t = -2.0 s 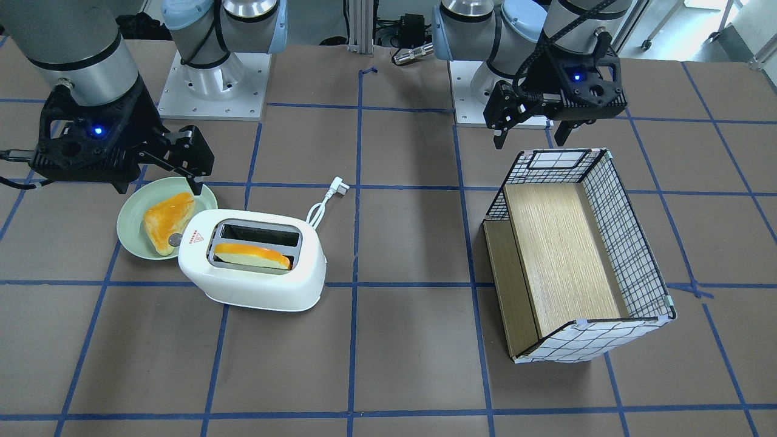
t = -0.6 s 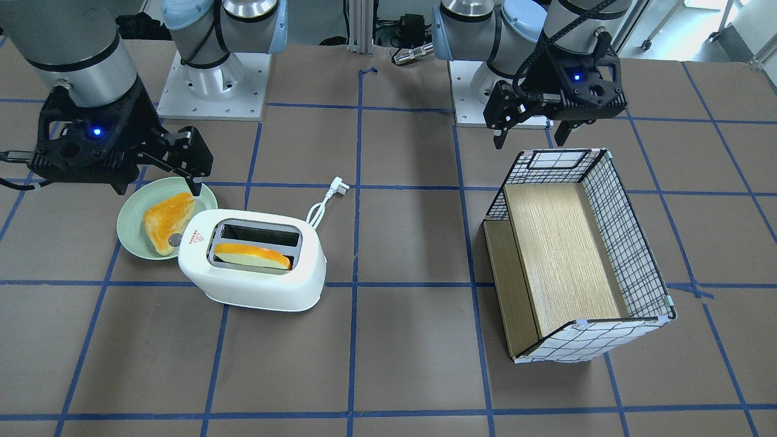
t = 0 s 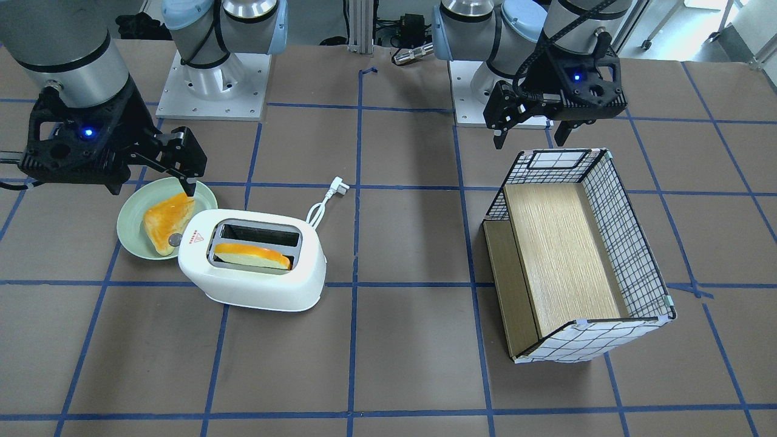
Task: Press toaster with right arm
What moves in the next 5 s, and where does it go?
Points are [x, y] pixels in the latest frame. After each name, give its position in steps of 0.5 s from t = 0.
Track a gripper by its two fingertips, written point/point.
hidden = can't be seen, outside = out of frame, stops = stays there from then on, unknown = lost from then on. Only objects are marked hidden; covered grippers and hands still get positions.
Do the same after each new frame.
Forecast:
robot's right gripper: [189, 191]/[121, 189] [189, 191]/[120, 189] [189, 190]/[120, 189] [173, 192]/[104, 193] [166, 199]/[102, 205] [151, 222]/[115, 231] [138, 236]/[132, 238] [134, 239]/[134, 239] [143, 245]/[143, 245] [150, 240]/[150, 240] [164, 235]/[164, 235]

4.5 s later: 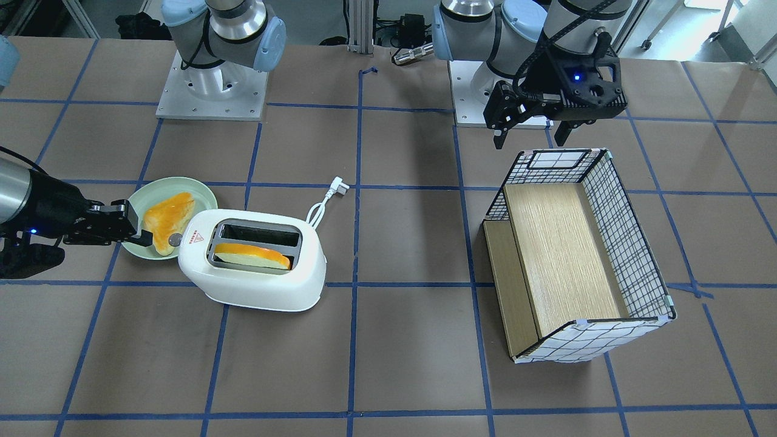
robot's right gripper: [149, 240]/[149, 240] [163, 235]/[163, 235] [173, 235]/[173, 235] [177, 239]/[177, 239] [175, 245]/[175, 245] [178, 251]/[178, 251] [182, 254]/[181, 254] [189, 255]/[189, 255] [171, 256]/[171, 256] [151, 247]/[150, 247] [117, 227]/[113, 228]

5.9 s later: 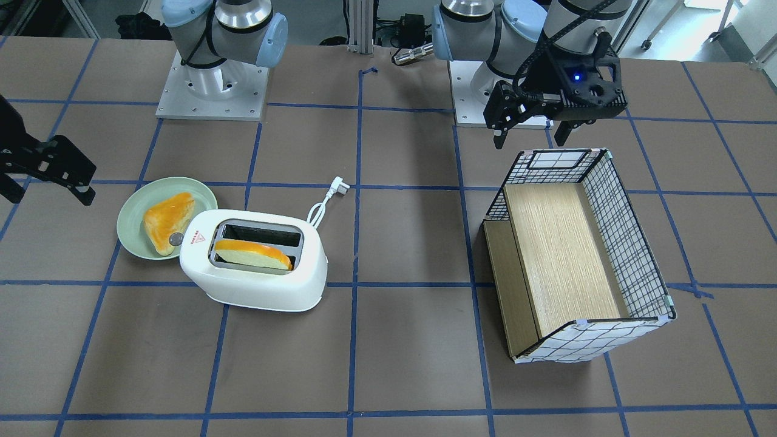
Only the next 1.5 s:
robot's right gripper: [85, 201]/[21, 199] [144, 194]/[77, 189] [190, 192]/[121, 193] [198, 189]/[129, 193]

